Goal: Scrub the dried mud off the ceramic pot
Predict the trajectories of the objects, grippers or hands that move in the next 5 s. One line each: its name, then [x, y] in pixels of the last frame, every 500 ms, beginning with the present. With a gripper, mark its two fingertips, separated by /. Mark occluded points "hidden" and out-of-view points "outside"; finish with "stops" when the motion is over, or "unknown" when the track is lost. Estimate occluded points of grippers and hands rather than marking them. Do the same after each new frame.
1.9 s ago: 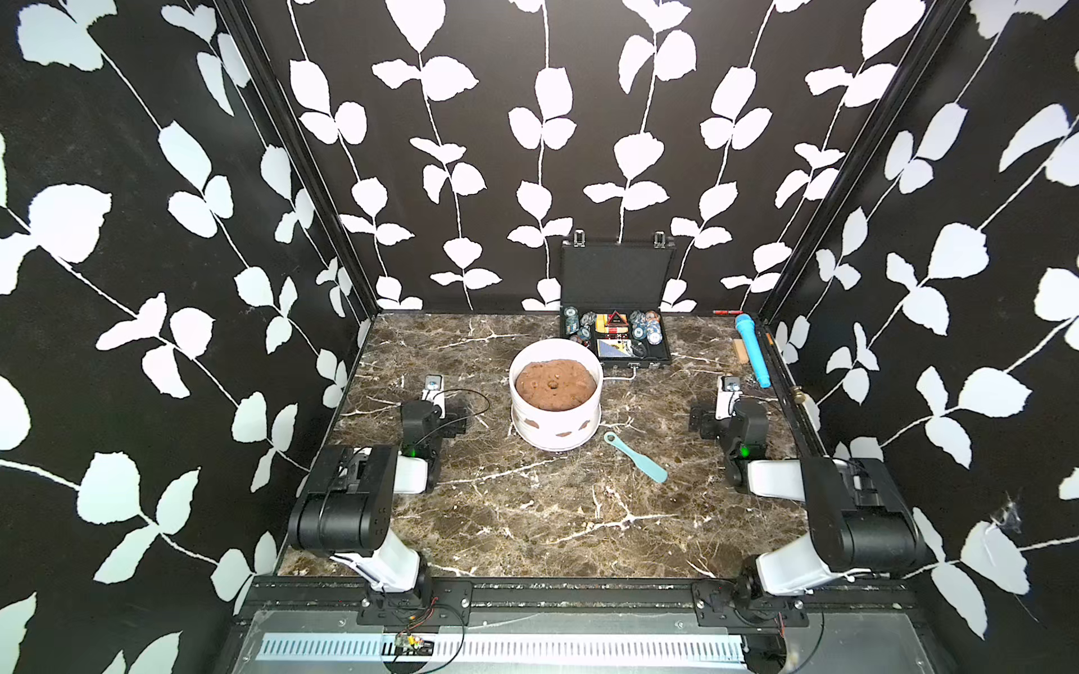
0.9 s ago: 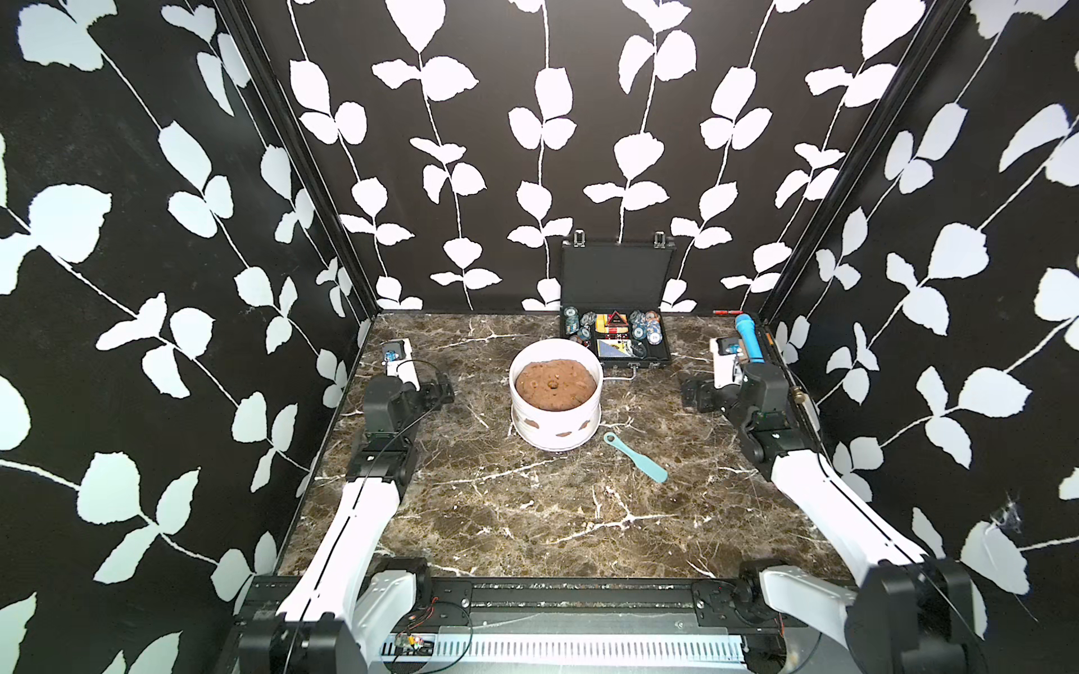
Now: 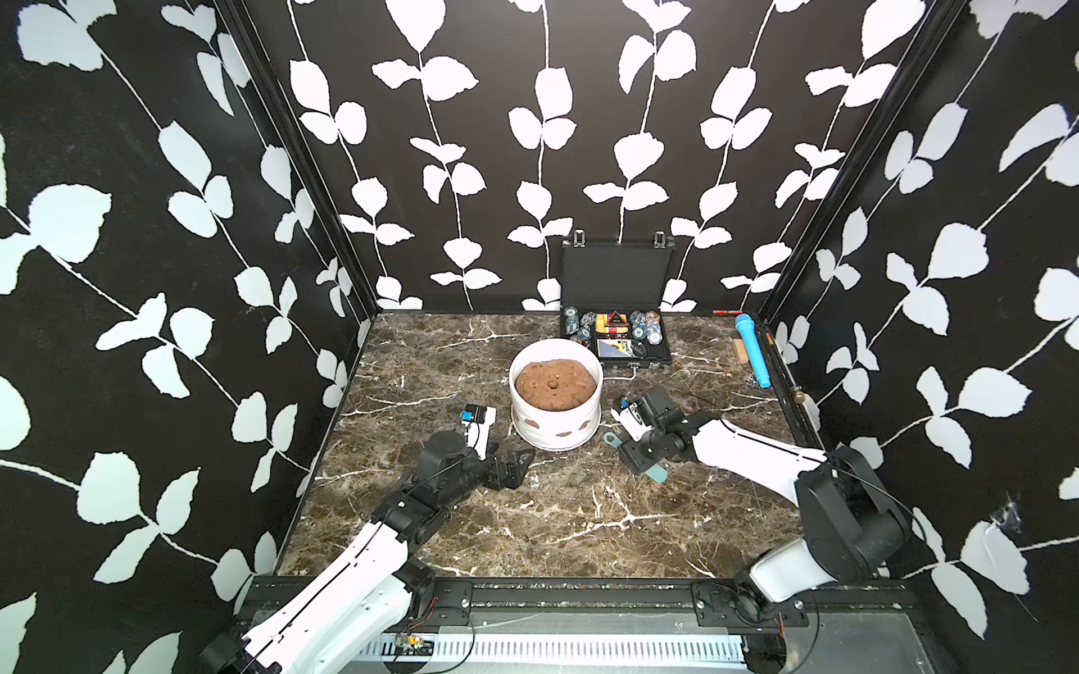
light blue scrub brush: [636, 457] [636, 457] [639, 458] [649, 420] [627, 385] [619, 379] [617, 378] [619, 380] [600, 379] [594, 398] [590, 411]
robot's left gripper: [501, 444]/[534, 451] [505, 442]/[538, 449] [510, 445]/[543, 452] [517, 441]/[549, 450] [575, 417]/[606, 434] [590, 397]/[618, 411] [608, 399]/[618, 406] [609, 404]/[613, 407] [580, 406]/[583, 409] [570, 412]/[572, 415] [563, 419]/[564, 423]
robot's right gripper: [620, 458]/[641, 445] [621, 457]/[634, 451] [627, 451]/[633, 448] [640, 410]/[646, 409] [619, 372]/[624, 372] [612, 367]/[617, 367] [610, 367]/[616, 368] [610, 367]/[624, 369] [620, 385]/[646, 370] [622, 413]/[634, 377] [612, 416]/[617, 381]

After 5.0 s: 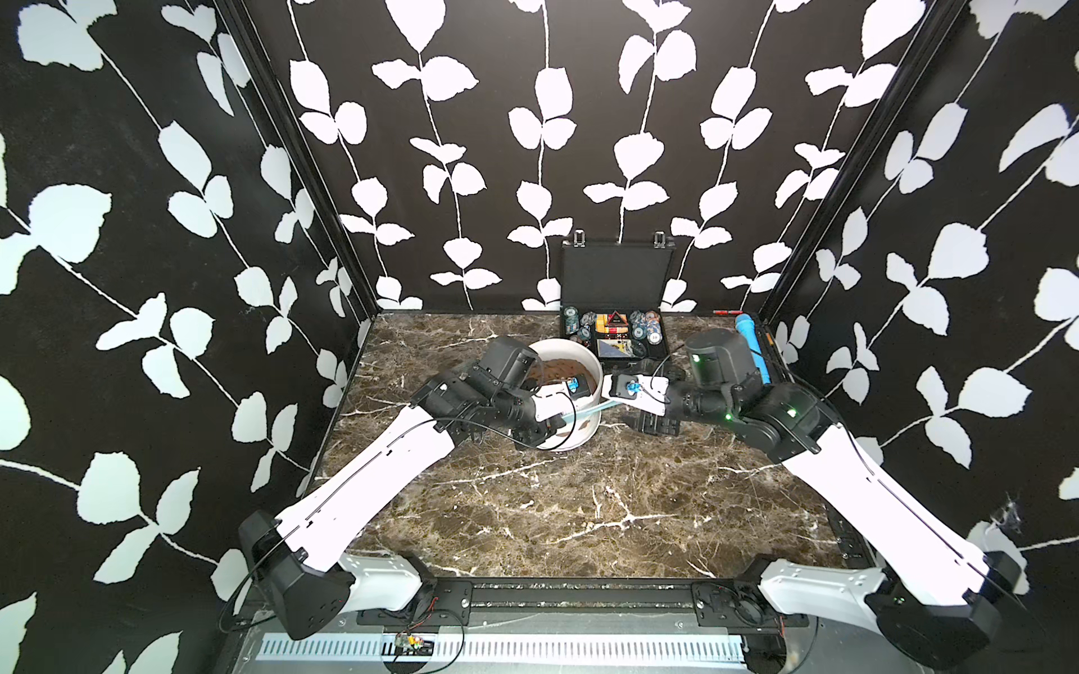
light blue scrub brush: [590, 411] [588, 415] [588, 415] [588, 415] [588, 422] [582, 435] [563, 438] [556, 439] [551, 439] [546, 435] [558, 445]
robot's left gripper: [563, 420]/[564, 423] [564, 420]/[564, 423] [565, 420]/[565, 424] [563, 404]/[566, 427] [534, 370]/[552, 403] [481, 377]/[514, 376] [494, 378]/[514, 372] [504, 375]/[516, 372] [512, 381]/[517, 379] stops
robot's right gripper: [613, 415]/[619, 379] [610, 420]/[612, 400] [609, 418]/[609, 410] [609, 420]/[609, 418] [613, 424]/[613, 423] [606, 447]/[606, 446] [586, 453]/[587, 452] [577, 457]/[577, 456] [568, 453]/[569, 452] [569, 446]/[569, 445] [566, 456]/[567, 455]

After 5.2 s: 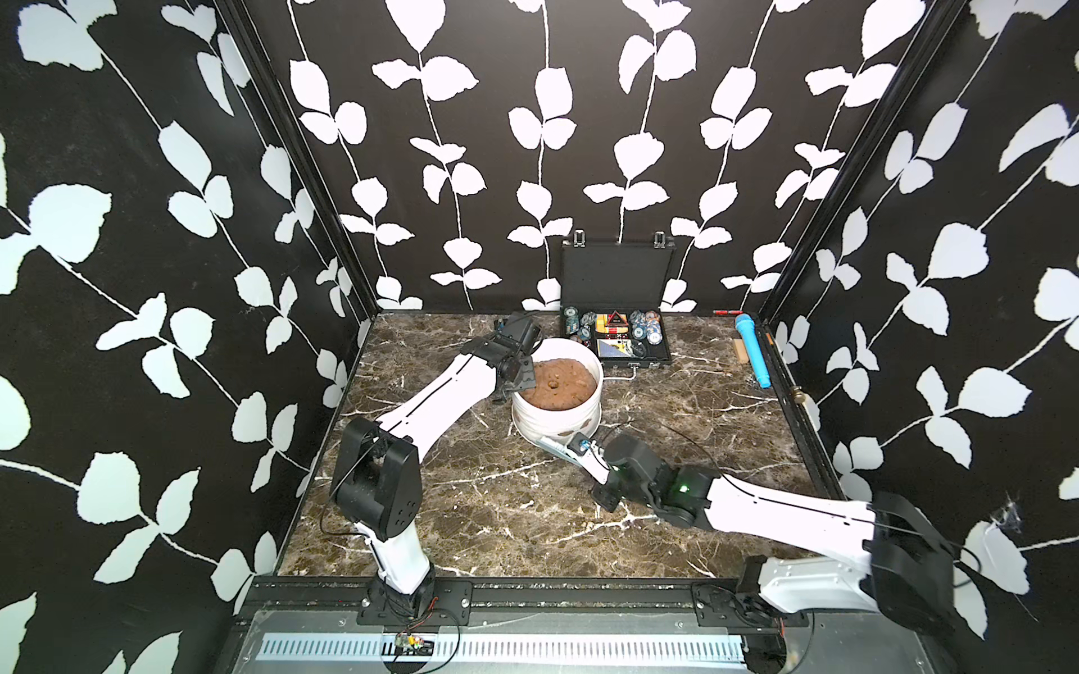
light blue scrub brush: [566, 453] [580, 443] [575, 447] [579, 452] [590, 456] [588, 448] [587, 443] [588, 438] [587, 441] [588, 448] [597, 445]
robot's left gripper: [512, 380]/[516, 379] [514, 377]/[518, 377] [519, 373]/[522, 373] [522, 371]/[525, 371] [520, 359]/[530, 362] [499, 363]/[528, 363] [505, 396]/[530, 390] [516, 398]/[525, 395] [518, 396]/[523, 394] stops
robot's right gripper: [581, 469]/[582, 468] [600, 457]/[600, 456] [593, 456]/[593, 455] [601, 475]/[601, 475] [608, 467]/[608, 466] [608, 448]/[609, 447] [609, 449]/[609, 448] [611, 446]/[611, 445] [610, 443]/[610, 442] [610, 448]/[610, 447] [617, 460]/[617, 459]

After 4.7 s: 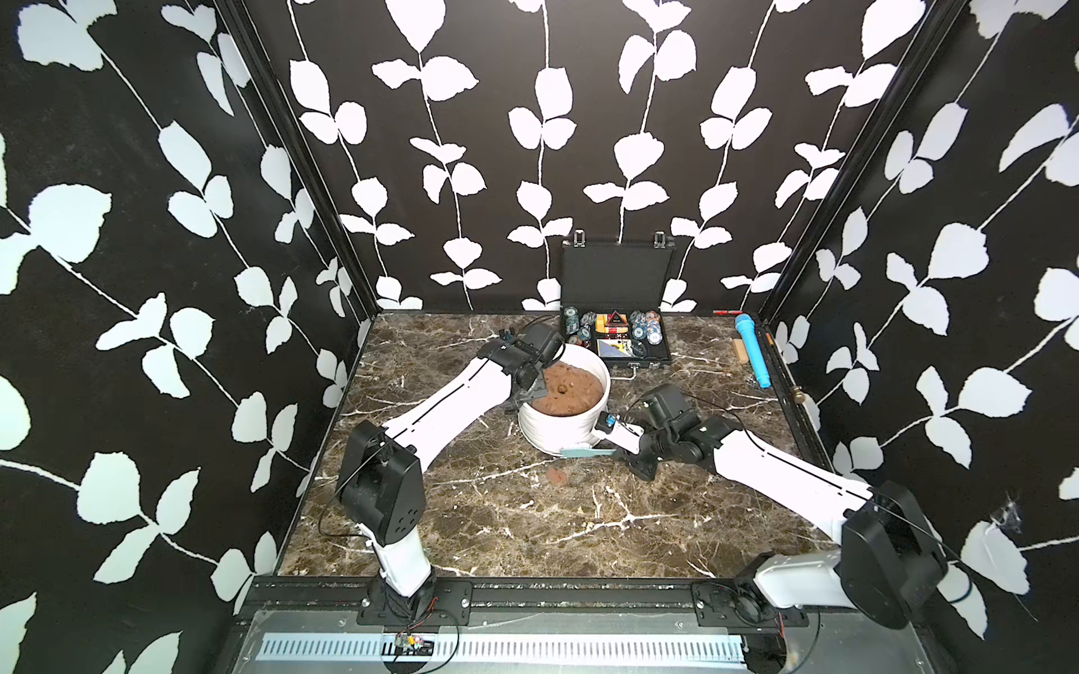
light blue scrub brush: [592, 452] [600, 440] [600, 442] [604, 447] [604, 446] [600, 446] [604, 444] [608, 436] stops
robot's left gripper: [519, 392]/[522, 391] [517, 385]/[520, 385] [515, 379]/[518, 380] [517, 377]/[520, 377] [519, 372]/[522, 373] [522, 370]/[524, 370] [524, 367]/[526, 368] [528, 362]/[531, 363] [520, 357]/[537, 364] [503, 375]/[531, 371] [523, 397]/[544, 389]
robot's right gripper: [611, 456]/[612, 455] [621, 448]/[622, 447] [622, 448]/[622, 447] [622, 452]/[623, 452] [628, 454]/[628, 453] [616, 452]/[616, 451] [627, 452]/[627, 451] stops

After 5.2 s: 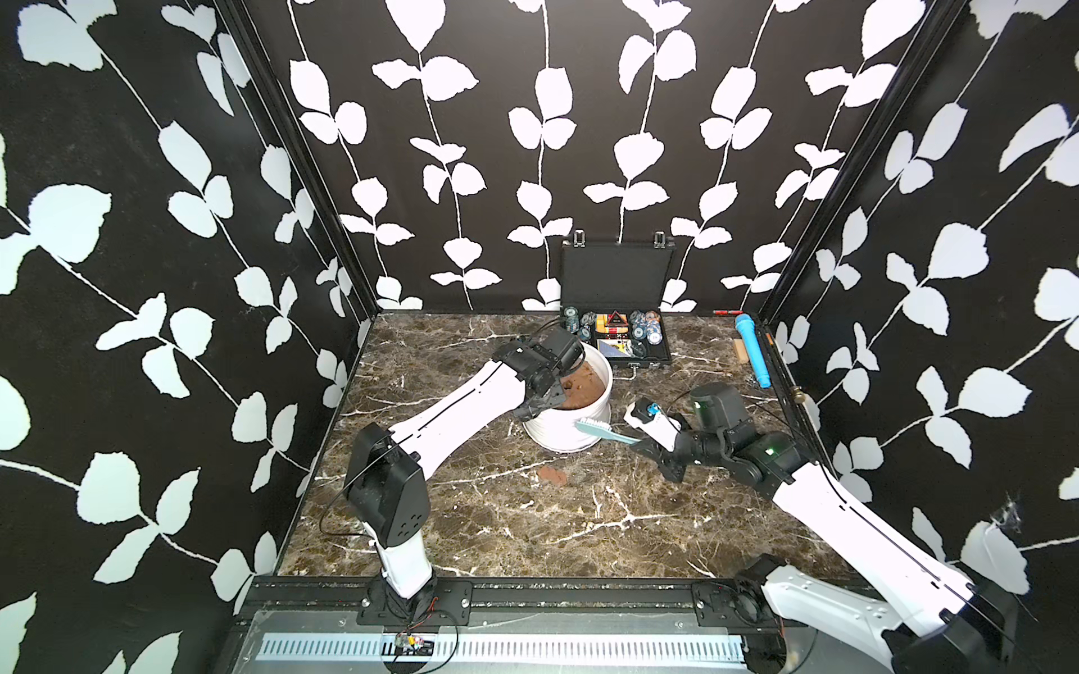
robot's left gripper: [528, 402]/[544, 397] [531, 400]/[537, 397] [534, 389]/[537, 388] [531, 374]/[533, 374] [532, 368]/[535, 368] [534, 366]/[537, 367] [537, 365]/[539, 366] [539, 362]/[541, 363] [536, 356]/[544, 361] [514, 365]/[541, 365] [524, 395]/[548, 390]

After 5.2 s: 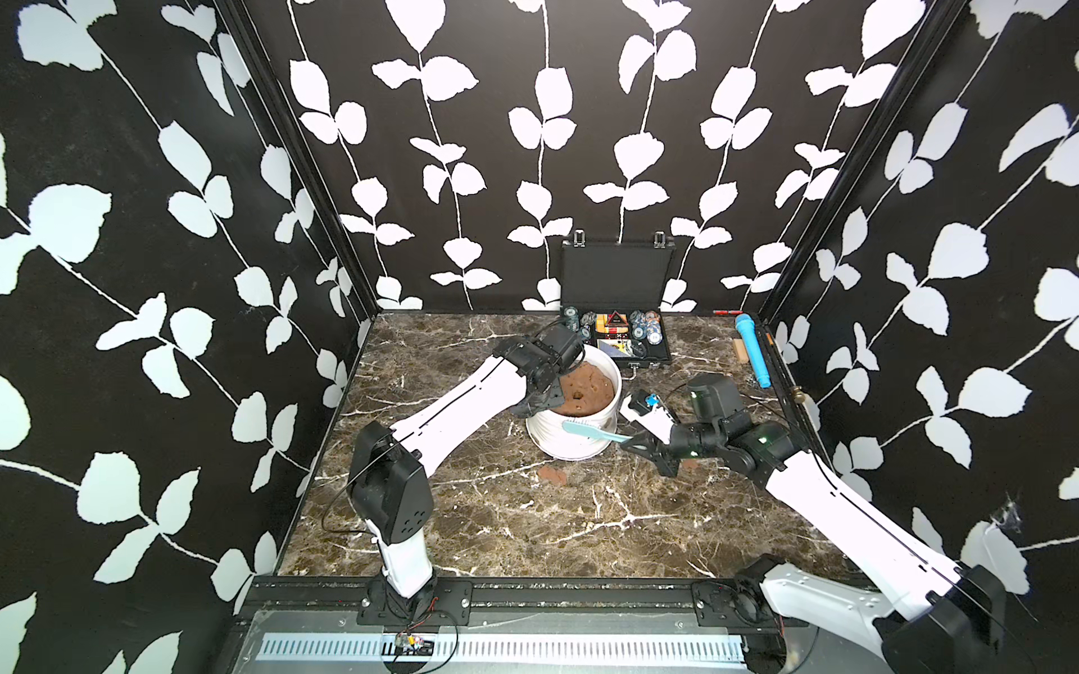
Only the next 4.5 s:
light blue scrub brush: [597, 433] [598, 437] [594, 446] [587, 450] [583, 454] [592, 468] [597, 447] [595, 460] [593, 443] [599, 457]
robot's left gripper: [525, 404]/[545, 399] [536, 403]/[543, 401] [538, 393]/[541, 393] [534, 383]/[537, 383] [534, 383]/[537, 383] [533, 379]/[536, 379] [535, 372]/[538, 373] [538, 369]/[541, 370] stops
robot's right gripper: [622, 446]/[622, 445] [625, 448]/[625, 448] [621, 457]/[621, 456] [609, 457]/[609, 457] [605, 459]/[606, 459] [615, 478]/[615, 477] [616, 455]/[617, 455] [614, 474]/[614, 474] [613, 451]/[613, 450] [616, 467]/[617, 466]

